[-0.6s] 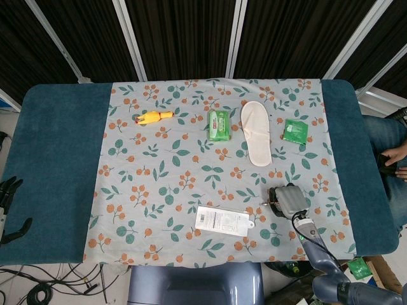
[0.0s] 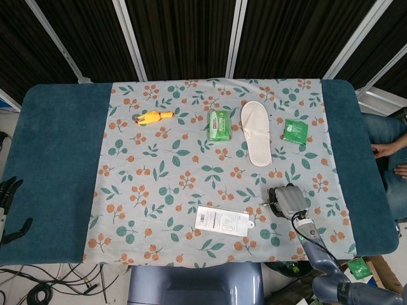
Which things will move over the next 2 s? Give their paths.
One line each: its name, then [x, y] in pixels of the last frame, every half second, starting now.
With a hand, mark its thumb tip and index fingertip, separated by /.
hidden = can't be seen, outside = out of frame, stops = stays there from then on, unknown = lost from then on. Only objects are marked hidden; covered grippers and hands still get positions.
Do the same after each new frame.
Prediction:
small metal pen-like tool: [271, 203] [272, 203] [272, 202] [272, 194] [267, 182]
right robot hand: [269, 202]/[272, 201] [269, 202]/[272, 201] [270, 201]/[272, 199] [271, 194]/[273, 191] [268, 183]/[269, 179]
human hand on the right: [397, 166]/[393, 170] [401, 164]/[396, 168] [398, 172]/[394, 178] [393, 172]/[391, 181] [392, 170]/[390, 180]

